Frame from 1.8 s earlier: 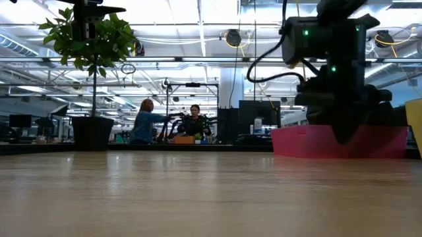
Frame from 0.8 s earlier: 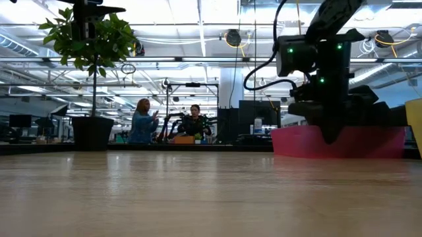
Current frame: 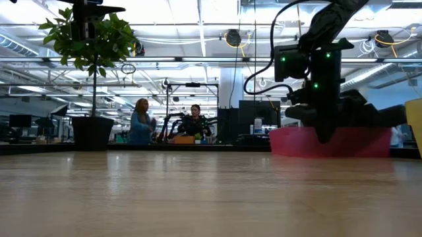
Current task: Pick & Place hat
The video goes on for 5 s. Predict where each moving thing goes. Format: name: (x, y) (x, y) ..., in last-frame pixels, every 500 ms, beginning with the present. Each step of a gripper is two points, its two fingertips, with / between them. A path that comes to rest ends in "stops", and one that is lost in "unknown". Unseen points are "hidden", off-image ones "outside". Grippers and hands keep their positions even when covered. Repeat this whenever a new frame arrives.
pink plastic bin holding black clothing: (330, 142) (325, 142) (321, 142) stops
right gripper: (323, 143)/(324, 140) (322, 143)/(322, 140) (318, 142)/(319, 139) (313, 130)/(315, 129) (328, 112)/(330, 112) (380, 108)/(380, 104) (421, 105)/(421, 99) outside outside outside outside

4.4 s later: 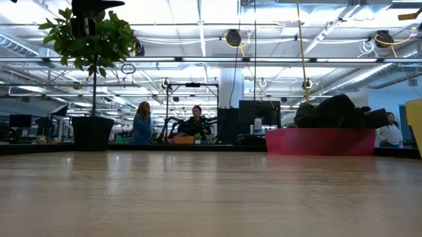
left gripper: (77, 36)/(86, 36) outside outside (58, 50)/(71, 74) (17, 137)/(34, 132) (82, 88)/(42, 125) (93, 82)/(62, 105) (99, 84)/(75, 94) (89, 113)/(60, 116) (90, 111)/(64, 118) (96, 106)/(70, 115)
right gripper: outside outside (316, 36)/(369, 30) (278, 16)/(328, 28) (282, 17)/(330, 27) (276, 22)/(328, 30) (273, 24)/(325, 32) (270, 26)/(322, 35) (270, 30)/(322, 38) (271, 31)/(323, 39) (274, 61)/(318, 66)

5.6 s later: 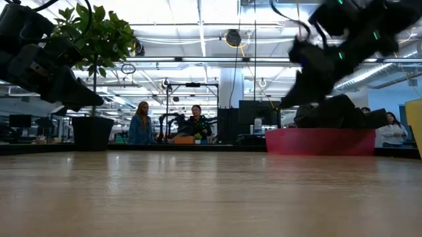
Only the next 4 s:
right gripper: (278, 107)/(310, 107) (293, 105)/(323, 117) (295, 89)/(332, 107) (308, 70)/(340, 94) (320, 83)/(351, 101) (324, 79)/(354, 98) (322, 71)/(352, 97) stops

